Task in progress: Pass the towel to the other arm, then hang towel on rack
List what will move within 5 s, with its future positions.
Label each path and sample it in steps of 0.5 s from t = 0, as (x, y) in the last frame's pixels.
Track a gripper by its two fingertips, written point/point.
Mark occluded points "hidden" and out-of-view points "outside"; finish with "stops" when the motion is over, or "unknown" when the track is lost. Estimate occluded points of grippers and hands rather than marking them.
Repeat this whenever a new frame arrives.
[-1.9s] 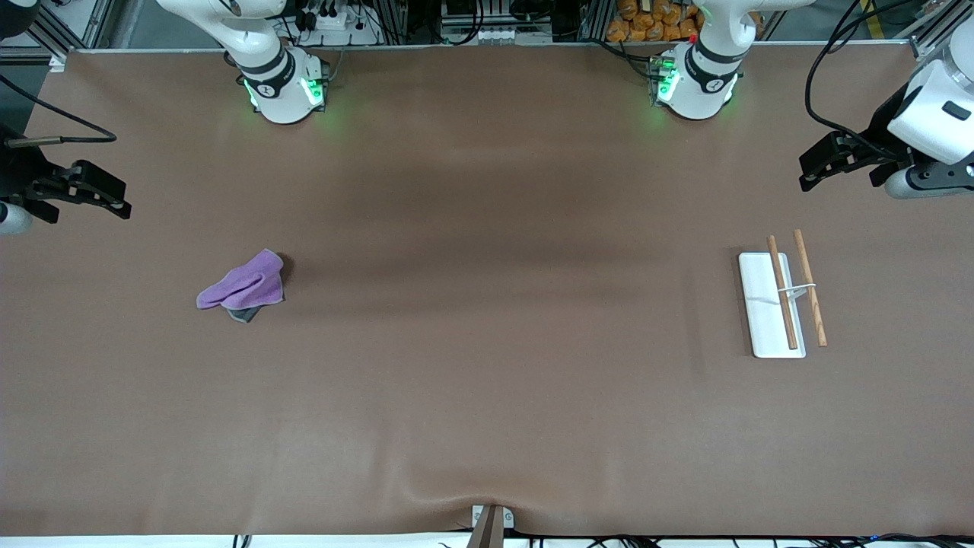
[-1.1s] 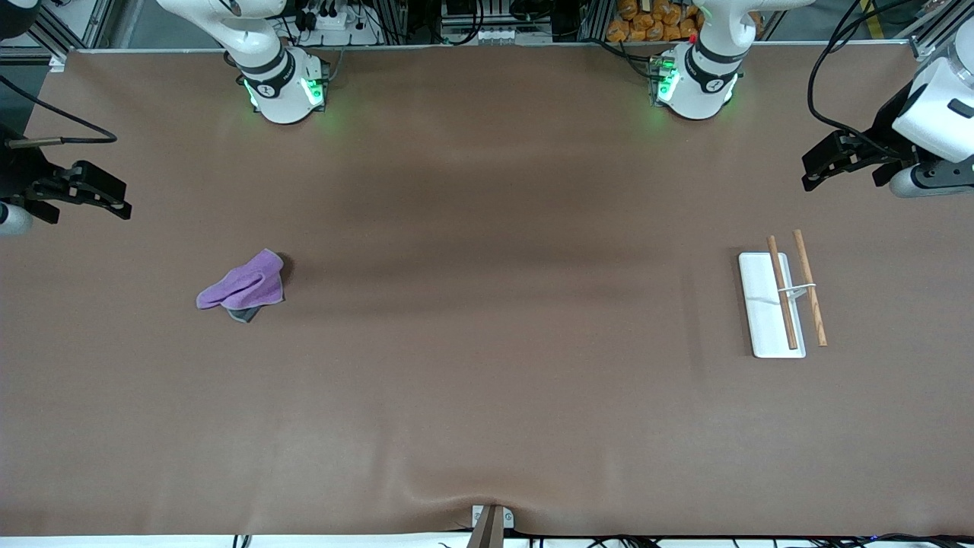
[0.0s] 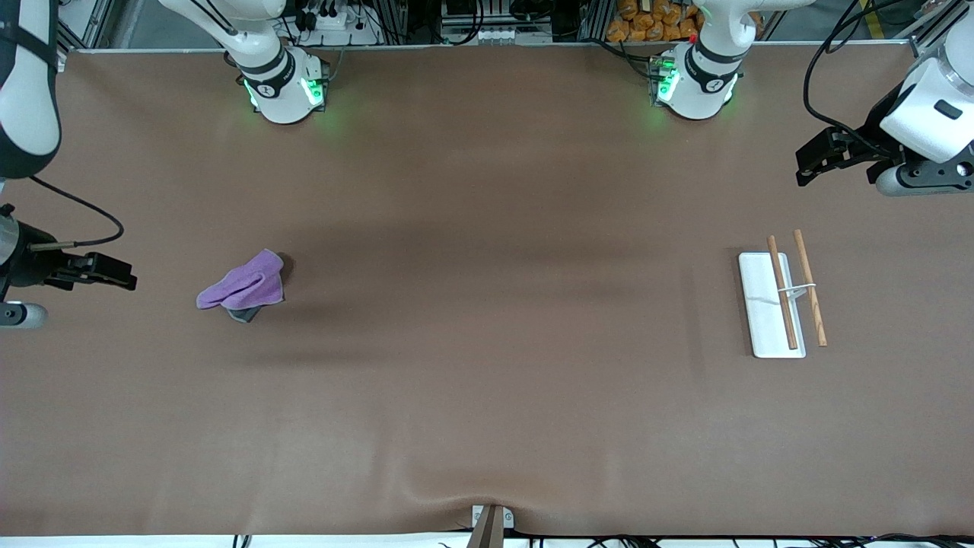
purple and grey towel: (247, 286) (247, 286) (247, 286) (247, 286) (247, 286) (248, 285) (254, 282) (259, 283) (282, 282) (332, 275) (388, 272)
robot's left gripper: (802, 181)/(866, 178) (802, 181)/(866, 178) (802, 180)/(866, 177) (801, 179)/(865, 176) (800, 179)/(864, 176) (800, 178)/(863, 175) (799, 178)/(863, 175) (798, 179)/(861, 175) (797, 178)/(860, 175) (781, 175)/(844, 173) (745, 170)/(804, 165)
robot's right gripper: (74, 284)/(131, 284) (98, 288)/(151, 289) (155, 298)/(201, 304) (185, 293)/(226, 301) (213, 296)/(246, 306) (231, 292)/(254, 299) (240, 290)/(256, 295) (253, 287)/(254, 287) (270, 276)/(271, 276) (303, 265)/(304, 265) (374, 255)/(374, 255)

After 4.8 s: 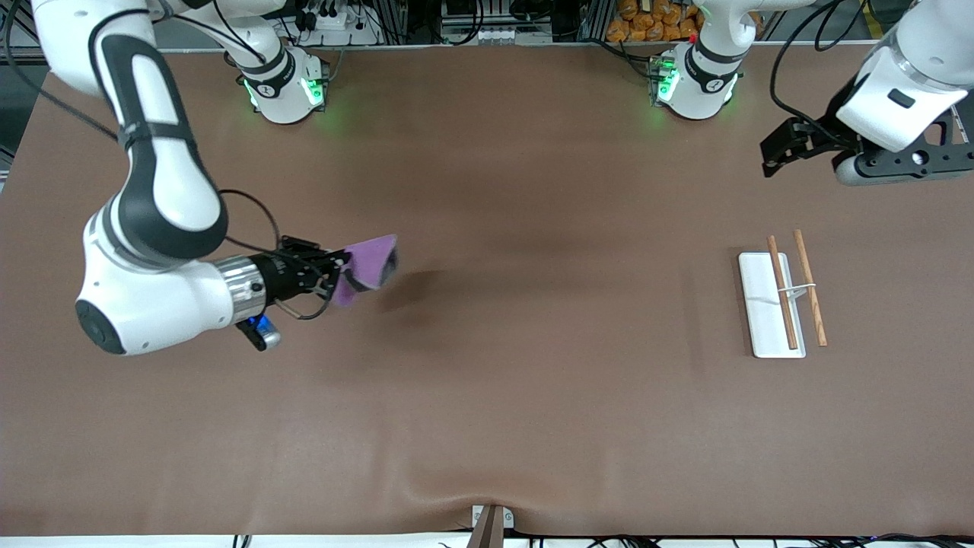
purple and grey towel: (364, 268) (425, 278) (489, 297) (536, 313) (555, 324) (557, 328) (558, 328) (558, 327) (558, 327) (566, 324) (619, 321)
robot's left gripper: (766, 172)/(829, 167) (716, 185)/(769, 180) (676, 227)/(721, 223) (643, 264)/(685, 252) (626, 301)/(660, 282) (621, 350)/(644, 321) (597, 369)/(613, 335) (585, 365)/(592, 337) (579, 345)/(580, 338) (584, 334)/(584, 333) (639, 316)/(640, 315)
robot's right gripper: (349, 254)/(350, 254) (409, 261)/(410, 261) (475, 275)/(475, 276) (518, 290)/(517, 291) (547, 301)/(547, 302) (547, 305)/(547, 306) (549, 304)/(549, 305) (549, 303)/(549, 304) (549, 303)/(549, 304) (549, 303)/(549, 304) (550, 294)/(544, 316)

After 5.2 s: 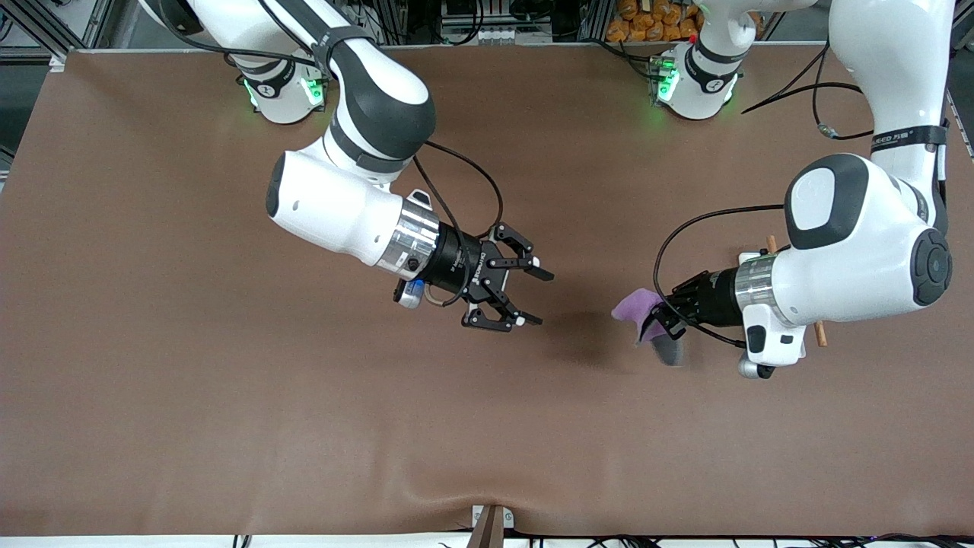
purple and grey towel: (650, 321) (677, 302) (706, 291) (730, 278) (752, 279) (772, 280) (786, 274) (793, 272) stops
robot's left gripper: (646, 311)/(647, 310) (695, 295)/(696, 295) (741, 289)/(742, 289) (772, 271)/(773, 271) (779, 268)/(780, 268) (810, 269)/(811, 269) (835, 267)/(836, 267) (847, 266)/(848, 266) (858, 271)/(859, 271) (861, 279)/(861, 279) (858, 278)/(874, 283)
robot's right gripper: (550, 282)/(540, 320) (529, 268)/(516, 328) (463, 250)/(470, 309) (362, 230)/(386, 275) (292, 220)/(332, 249) (203, 231)/(258, 240) (181, 236)/(236, 239) (152, 231)/(205, 230) (136, 232)/(190, 229) (92, 225)/(152, 222) (76, 221)/(139, 218)

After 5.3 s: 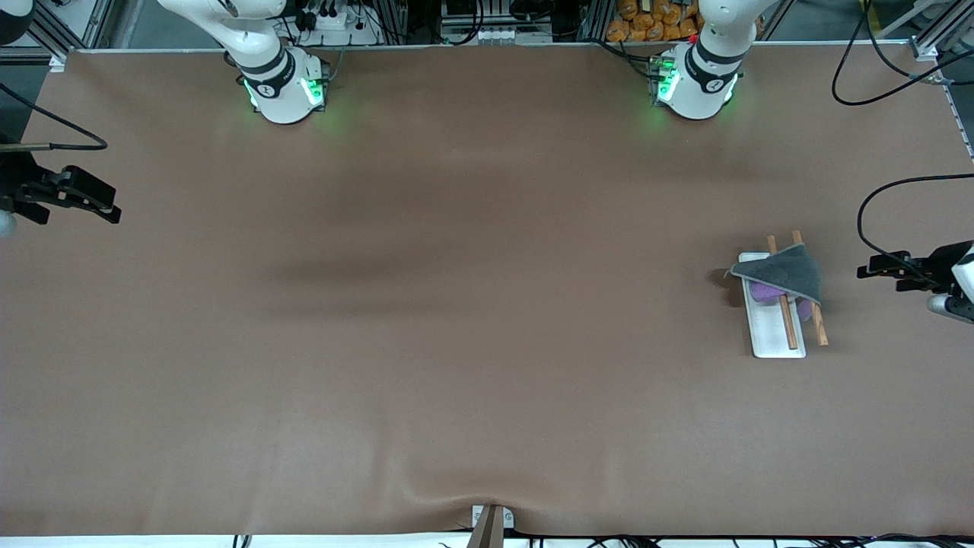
robot's left gripper: (861, 274)/(896, 286) (878, 283)/(923, 297) (858, 258)/(910, 265) (827, 228)/(883, 223) (827, 209)/(888, 203) (812, 204)/(876, 200) (818, 198)/(883, 193) (828, 182)/(893, 176) (838, 184)/(903, 176) stops

